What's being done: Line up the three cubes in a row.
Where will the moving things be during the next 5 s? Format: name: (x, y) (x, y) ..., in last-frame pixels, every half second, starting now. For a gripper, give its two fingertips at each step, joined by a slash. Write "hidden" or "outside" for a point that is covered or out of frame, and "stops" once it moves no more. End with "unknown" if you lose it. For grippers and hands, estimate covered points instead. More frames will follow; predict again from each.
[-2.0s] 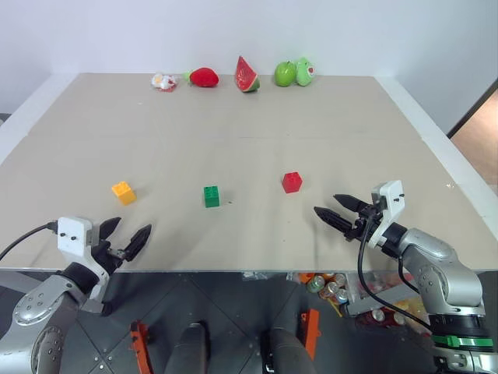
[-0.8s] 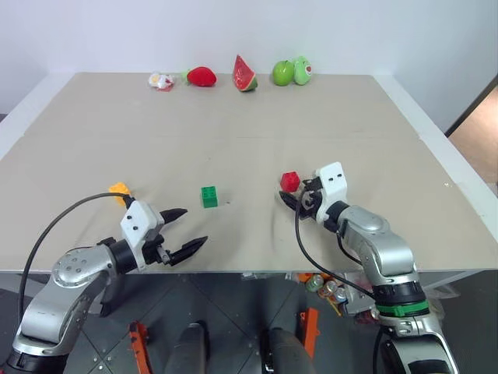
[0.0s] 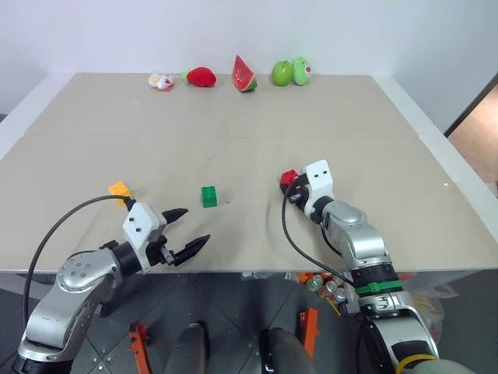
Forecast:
red toy cube: (289, 180) (290, 189) (290, 201) (290, 212) (289, 218) (288, 220) stops
green toy cube: (209, 196) (209, 197) (208, 197) (208, 197) (208, 197) (208, 197) (208, 197) (208, 197) (210, 198) (225, 204) (248, 222)
left gripper: (189, 210)/(210, 235) (189, 214)/(210, 240) (190, 217)/(209, 243) (190, 220)/(208, 247) (188, 213)/(207, 238) (186, 206)/(206, 228) (184, 199)/(205, 217) (194, 190)/(211, 209) (205, 192)/(218, 208) (220, 202)/(228, 213) (243, 218)/(248, 232)
right gripper: (297, 176)/(280, 185) (296, 184)/(281, 196) (294, 195)/(283, 210) (293, 205)/(284, 224) (291, 204)/(285, 228) (290, 197)/(286, 229) (288, 190)/(286, 230) (281, 191)/(277, 229) (281, 191)/(275, 228) (291, 190)/(284, 225) (321, 192)/(310, 221)

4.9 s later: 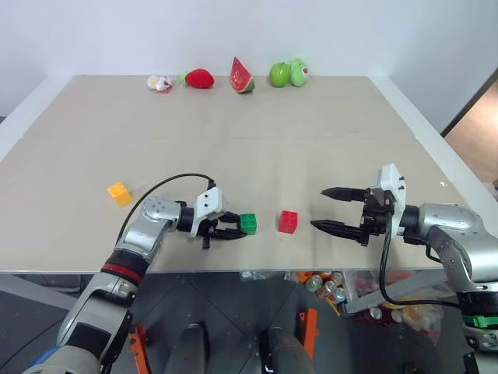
yellow toy cube: (120, 194) (120, 194) (119, 195) (116, 195) (115, 195) (116, 194) (130, 196) (162, 201) (192, 212) (206, 217) (211, 219)
left gripper: (243, 219)/(247, 233) (245, 213)/(249, 227) (214, 212)/(219, 232) (155, 207)/(172, 218) (109, 209)/(132, 209) (105, 203)/(130, 199) (121, 200)/(144, 199) (154, 204)/(169, 210) (185, 213)/(193, 225) (199, 216)/(204, 230) (205, 217)/(209, 231)
right gripper: (321, 192)/(310, 222) (323, 188)/(311, 217) (319, 185)/(308, 214) (268, 191)/(262, 229) (251, 195)/(249, 236) (251, 194)/(248, 235) (259, 191)/(254, 230) (280, 184)/(272, 219) (308, 181)/(297, 210) (316, 186)/(304, 214) (320, 189)/(307, 216)

